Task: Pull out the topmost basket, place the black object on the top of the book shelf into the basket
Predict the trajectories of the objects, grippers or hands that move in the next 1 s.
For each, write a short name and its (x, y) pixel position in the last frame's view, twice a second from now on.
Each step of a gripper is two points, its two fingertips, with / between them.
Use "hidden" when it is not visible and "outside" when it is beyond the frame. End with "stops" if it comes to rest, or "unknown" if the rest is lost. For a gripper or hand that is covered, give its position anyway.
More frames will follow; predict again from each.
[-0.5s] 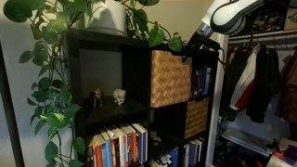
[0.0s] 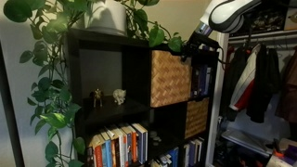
gripper: (183, 61)/(181, 61) (193, 52)/(185, 50) (203, 45)/(190, 43)

